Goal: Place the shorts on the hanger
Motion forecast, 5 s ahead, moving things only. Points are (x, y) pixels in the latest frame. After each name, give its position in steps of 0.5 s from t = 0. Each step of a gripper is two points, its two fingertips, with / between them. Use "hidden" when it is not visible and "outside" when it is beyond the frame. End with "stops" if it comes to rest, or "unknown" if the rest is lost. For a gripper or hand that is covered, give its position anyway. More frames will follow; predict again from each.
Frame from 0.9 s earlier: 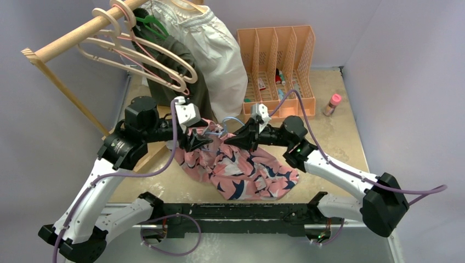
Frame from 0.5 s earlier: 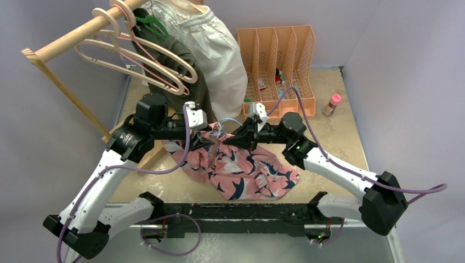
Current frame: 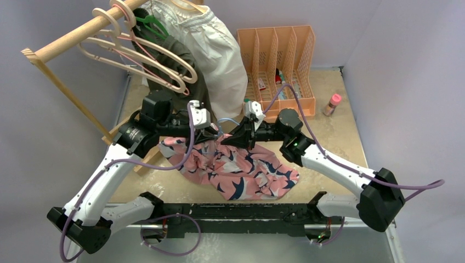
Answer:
pink patterned shorts: (230, 166) (227, 166) (223, 165) (210, 163) (191, 165) (171, 158) (154, 139) (148, 127) (147, 122) (144, 118) (138, 117)
blue wire hanger: (216, 139) (213, 139) (208, 137) (193, 138) (165, 142) (136, 138) (117, 114) (107, 88) (106, 73) (109, 60) (101, 53)
robot's left gripper: (218, 133)/(218, 137) (211, 134)/(211, 135) (204, 133)/(204, 134) (187, 132)/(187, 133) (154, 144)/(155, 144) (129, 146)/(130, 146) (110, 111)/(111, 111) (103, 91)/(104, 90) (103, 76)/(104, 75) (104, 61)/(105, 60) (99, 56)/(101, 55)
robot's right gripper: (220, 141)/(220, 141) (233, 140)/(234, 135) (243, 137)/(246, 130) (247, 135)/(257, 113) (240, 116)/(255, 94) (244, 114)/(260, 93) (244, 114)/(260, 94) (245, 115)/(262, 94) (245, 114)/(262, 93) (249, 113)/(266, 92) (256, 115)/(274, 93)

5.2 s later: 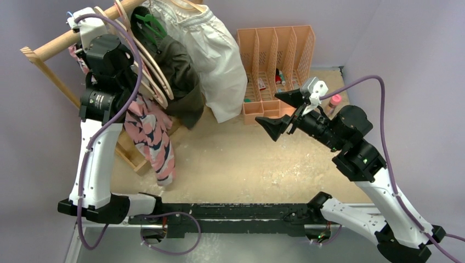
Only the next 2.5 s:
robot's left gripper: (90, 56)/(91, 56) (89, 58)/(101, 53) (86, 60)/(110, 52) (140, 71)/(160, 74) (174, 104)/(188, 109) (172, 113)/(189, 115)
robot's right gripper: (257, 116)/(275, 93) (256, 117)/(274, 95) (256, 120)/(274, 99) (268, 114)/(289, 101) (277, 110)/(300, 106) (274, 108)/(297, 103)

